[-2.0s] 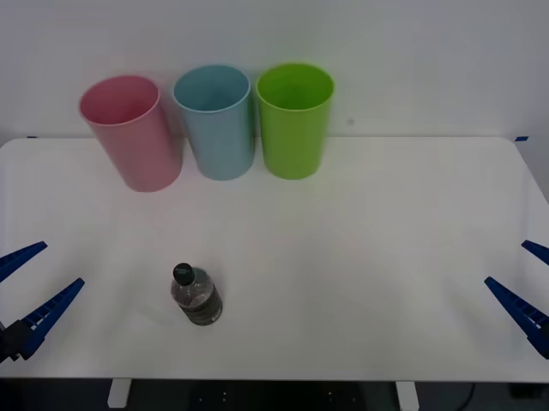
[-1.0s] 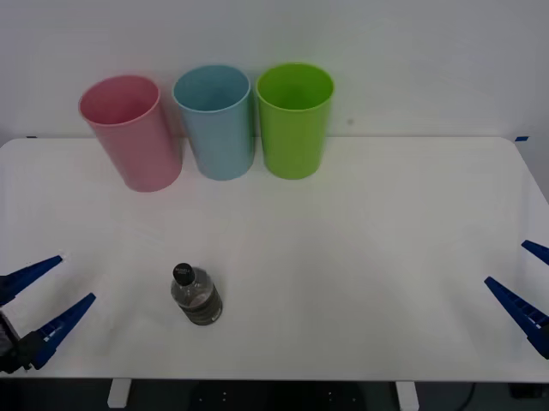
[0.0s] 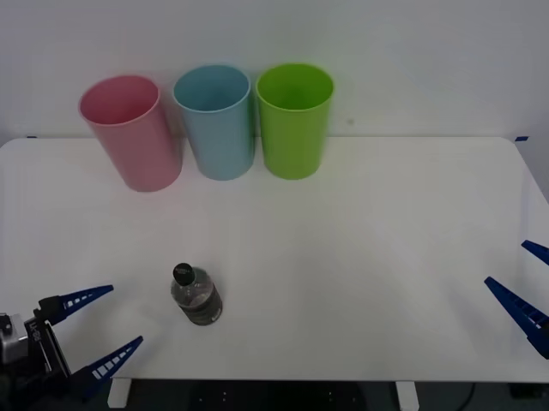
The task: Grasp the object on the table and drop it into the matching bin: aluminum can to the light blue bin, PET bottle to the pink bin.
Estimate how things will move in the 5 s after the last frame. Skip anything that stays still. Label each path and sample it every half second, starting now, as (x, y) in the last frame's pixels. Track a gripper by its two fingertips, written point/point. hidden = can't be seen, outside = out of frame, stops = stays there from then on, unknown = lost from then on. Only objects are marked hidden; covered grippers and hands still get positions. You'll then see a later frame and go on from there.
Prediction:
small PET bottle with black cap: (196, 295) (196, 295) (196, 295) (196, 295) (196, 295) (198, 297) (183, 282) (167, 266) (149, 245) (112, 191) (71, 134)
robot's left gripper: (137, 334)/(109, 288) (162, 332)/(135, 288) (189, 325)/(160, 283) (213, 317)/(182, 276) (227, 310)/(196, 270) (219, 300)/(202, 277) (214, 292)/(207, 284) (202, 277)/(195, 269) (167, 242)/(160, 236) (134, 188)/(126, 186) (91, 122)/(84, 122)

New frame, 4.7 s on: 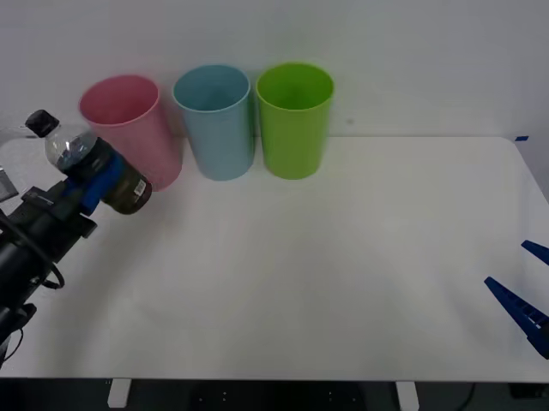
small PET bottle with black cap: (94, 165) (51, 107) (55, 74) (69, 47) (81, 31) (104, 70) (132, 127) (139, 142) (139, 141) (140, 142) (136, 144)
robot's left gripper: (115, 159)/(108, 157) (67, 96)/(59, 96) (55, 47)/(45, 47) (79, 31)/(68, 30) (92, 26)/(82, 25) (105, 26)/(77, 23) (119, 32)/(72, 30) (94, 51)/(49, 52) (53, 90)/(7, 90) (69, 150)/(28, 137) (74, 213)/(33, 185)

